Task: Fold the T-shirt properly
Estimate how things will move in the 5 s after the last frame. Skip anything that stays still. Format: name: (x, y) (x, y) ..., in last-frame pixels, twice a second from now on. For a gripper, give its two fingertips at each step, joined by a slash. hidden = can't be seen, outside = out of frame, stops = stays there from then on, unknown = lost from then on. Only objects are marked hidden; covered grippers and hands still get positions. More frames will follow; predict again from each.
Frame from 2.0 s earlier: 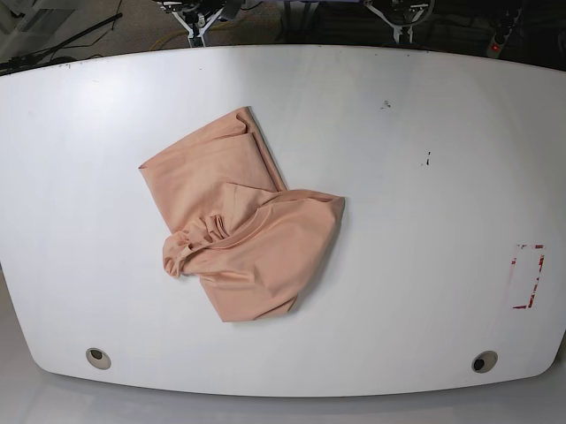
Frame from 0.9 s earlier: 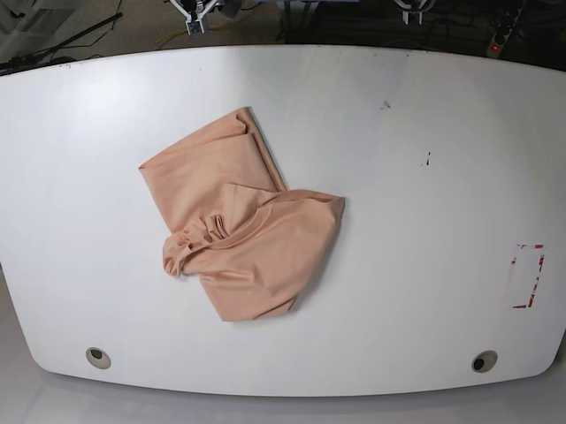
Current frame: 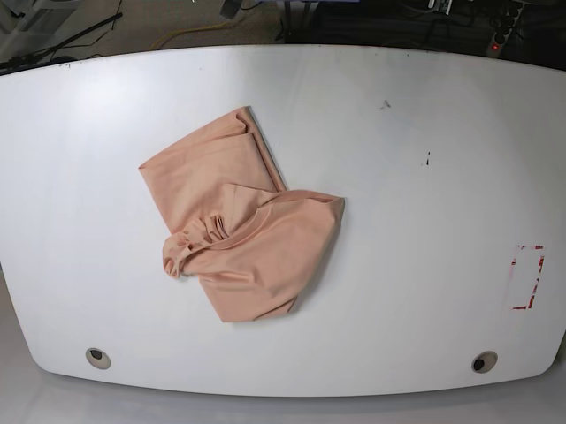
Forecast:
peach T-shirt: (245, 221) (245, 221) (245, 221) (245, 221) (245, 221) (245, 221) (245, 221) (245, 221) (245, 221) (245, 221) (243, 232)
robot's left gripper: (443, 3)/outside (459, 21)/(429, 9) (459, 53)/(426, 42) (457, 68)/(424, 59) (458, 68)/(425, 60) (458, 77)/(424, 69) (459, 88)/(425, 80) (459, 89)/(426, 81) (459, 97)/(426, 89) (459, 98)/(426, 90) (460, 107)/(426, 99)
robot's right gripper: outside outside/(210, 2) (183, 55)/(169, 57) (173, 137)/(147, 141) (173, 215)/(148, 226) (183, 250)/(162, 266) (199, 253)/(183, 272) (193, 237)/(179, 258) (192, 243)/(179, 263) (196, 246)/(188, 257) (200, 281)/(199, 282)

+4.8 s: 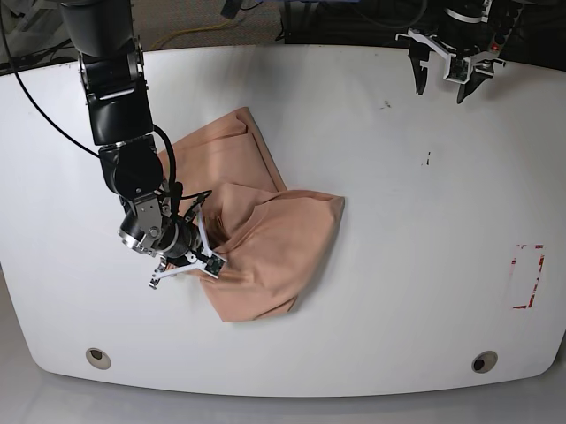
peach T-shirt: (246, 221) (238, 249) (229, 277) (221, 305) (237, 319) (245, 327) (242, 329) (241, 333) (239, 334) (265, 325) (343, 346)
robot's left gripper: (459, 98)/(426, 90) (460, 111)/(427, 104) (452, 131)/(419, 124) (390, 185)/(357, 172) (332, 226)/(286, 199) (294, 233)/(251, 207) (276, 223)/(240, 198) (273, 234)/(240, 212) (291, 242)/(289, 242) (391, 256)/(389, 256) (506, 279)/(504, 279)
robot's right gripper: (198, 253)/(197, 255) (205, 351)/(204, 353) outside outside outside outside outside outside outside outside outside

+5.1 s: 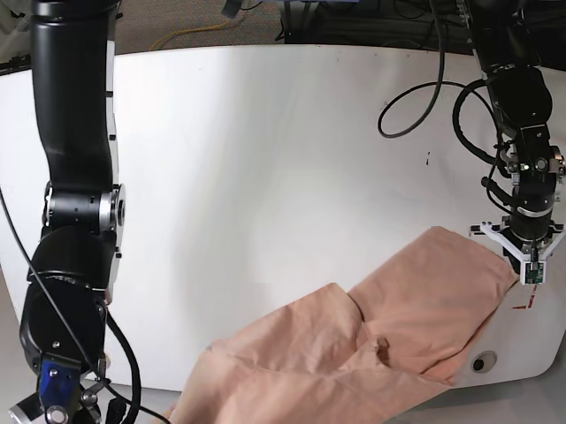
peach T-shirt: (361, 352) (301, 283) (304, 221) (308, 185) (311, 180) (313, 175) (313, 175) (312, 175) (307, 170) (318, 169) (325, 195)
robot's left gripper: (521, 279)/(519, 279) (517, 249)/(515, 249) (525, 206)/(523, 206) (535, 175)/(533, 174) (539, 171)/(537, 171) (538, 171)/(536, 171) (532, 177)/(531, 176) (533, 177)/(531, 176) (533, 178)/(531, 178) (518, 226)/(516, 226) (512, 268)/(510, 267)
robot's right gripper: outside (103, 406)/(101, 407) (110, 282)/(108, 282) (122, 220)/(121, 221) (144, 203)/(121, 205) (171, 160)/(147, 158) (208, 153)/(183, 151) (236, 171)/(218, 169) (213, 162)/(212, 162) (175, 199)/(174, 199) (157, 243)/(156, 244)

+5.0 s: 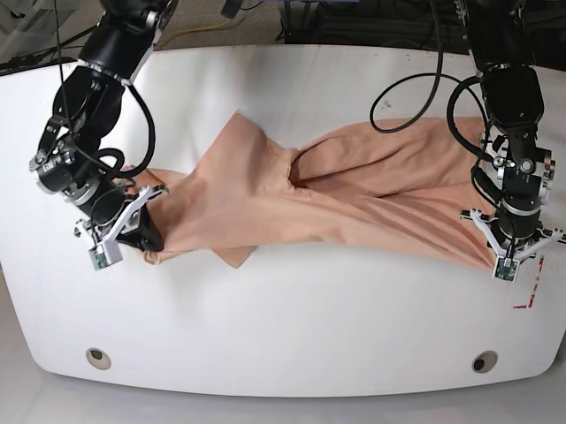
peach T-shirt: (325, 195) (332, 272) (334, 375) (315, 346) (265, 277) (276, 243) (282, 223) (282, 223) (282, 223) (282, 212) (293, 183)
robot's left gripper: (512, 268)/(510, 267) (534, 335)/(532, 334) outside outside (519, 295)/(517, 294) (504, 215)/(502, 214) (501, 187)/(499, 187) (497, 188)/(495, 187) (497, 188)/(496, 187) (499, 188)/(497, 188) (511, 142)/(509, 141)
robot's right gripper: (157, 243)/(156, 244) (115, 338)/(114, 338) outside (101, 403)/(100, 403) (122, 256)/(122, 256) (131, 185)/(130, 185) (129, 158)/(111, 156) (161, 115)/(145, 110) (191, 124)/(174, 123) (169, 102)/(168, 102) (155, 85)/(154, 86)

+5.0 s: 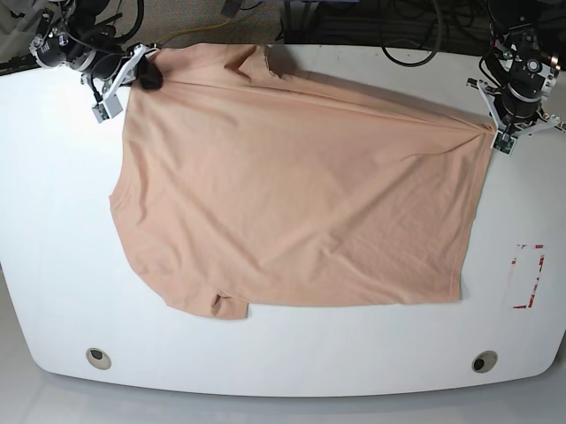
peach T-shirt: (293, 183) (278, 207) (274, 245) (281, 286) (282, 303) (283, 320) (283, 295) (282, 243) (282, 190) (294, 170) (292, 179)
robot's left gripper: (511, 142)/(509, 141) (459, 177)/(457, 176) (432, 267)/(430, 266) (479, 366)/(477, 366) outside outside (493, 311)/(491, 311) (474, 194)/(472, 194) (494, 119)/(493, 118) (518, 105)/(516, 105) (520, 148)/(519, 147)
robot's right gripper: (155, 85)/(154, 86) (152, 140)/(151, 140) (102, 232)/(101, 232) (85, 345)/(83, 345) outside (43, 404)/(41, 404) (69, 263)/(68, 263) (101, 175)/(99, 175) (126, 101)/(125, 101) (137, 71)/(136, 72) (147, 91)/(146, 91)

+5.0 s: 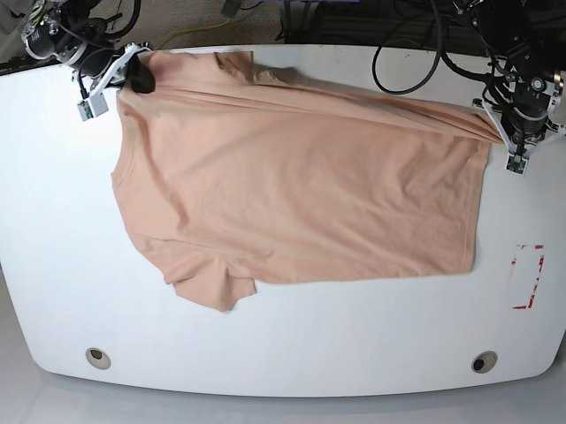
peach T-shirt: (292, 179) (288, 193) (284, 198) (283, 199) (283, 199) (283, 199) (283, 202) (285, 203) (289, 200) (294, 199) (294, 199)
robot's left gripper: (520, 148)/(519, 147) (496, 185)/(495, 185) (486, 202)/(475, 197) (503, 212)/(472, 197) (478, 190)/(448, 172) (479, 190)/(449, 173) (477, 184)/(447, 167) (479, 180)/(450, 163) (483, 181)/(454, 163) (502, 188)/(469, 175) (511, 162)/(479, 151)
robot's right gripper: (147, 91)/(146, 91) (137, 139)/(136, 139) (138, 158)/(116, 158) (166, 105)/(135, 108) (210, 105)/(181, 107) (193, 98)/(192, 98) (172, 144)/(171, 144) (134, 196)/(133, 197) (116, 193)/(83, 199) (124, 152)/(95, 157) (132, 141)/(116, 142)

